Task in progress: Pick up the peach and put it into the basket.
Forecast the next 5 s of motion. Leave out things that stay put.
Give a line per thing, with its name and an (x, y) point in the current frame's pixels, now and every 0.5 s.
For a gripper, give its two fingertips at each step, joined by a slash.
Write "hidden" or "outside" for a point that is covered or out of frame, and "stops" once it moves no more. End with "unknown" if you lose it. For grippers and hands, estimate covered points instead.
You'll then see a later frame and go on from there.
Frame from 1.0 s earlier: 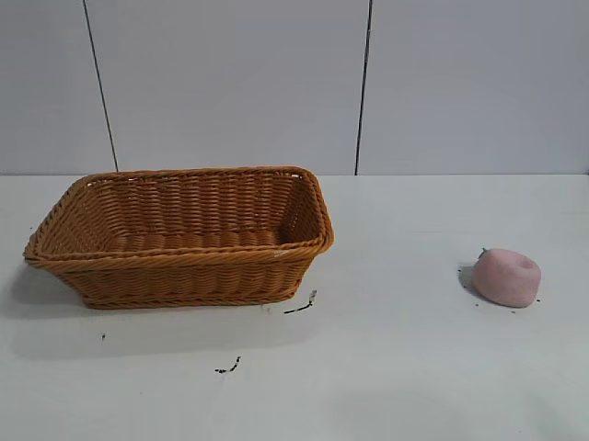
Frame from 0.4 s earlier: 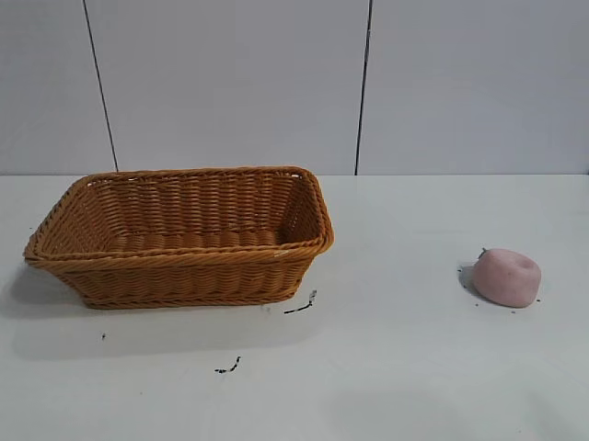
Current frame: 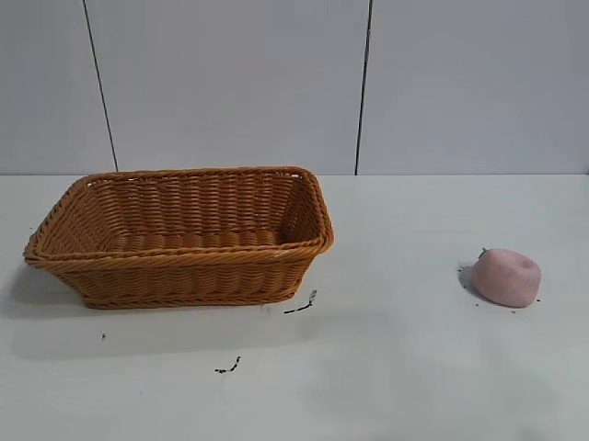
pink peach: (506, 277) (506, 277) (506, 277) (506, 277) (506, 277) (506, 277) (512, 271) (518, 170) (407, 82) (315, 124) (232, 208)
black robot gripper: outside outside (513, 207)/(587, 209) (487, 253)/(577, 259) (473, 263)/(561, 271) (467, 277)/(554, 285) (504, 278)/(527, 270) (512, 181)/(528, 171) (401, 93)/(418, 83) (311, 136)/(326, 126) (229, 220)/(241, 210)

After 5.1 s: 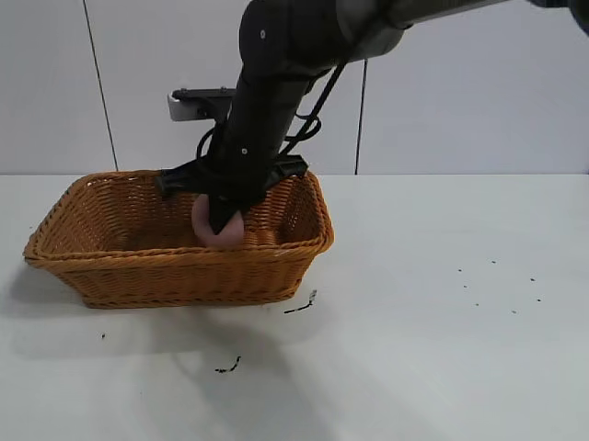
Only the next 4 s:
pink peach: (218, 221) (222, 230) (218, 237) stops
black robot gripper: (216, 233)/(227, 223) (187, 188)/(250, 185) (174, 96)/(260, 91) (355, 82)/(431, 83) (450, 66)/(528, 70) outside outside outside outside

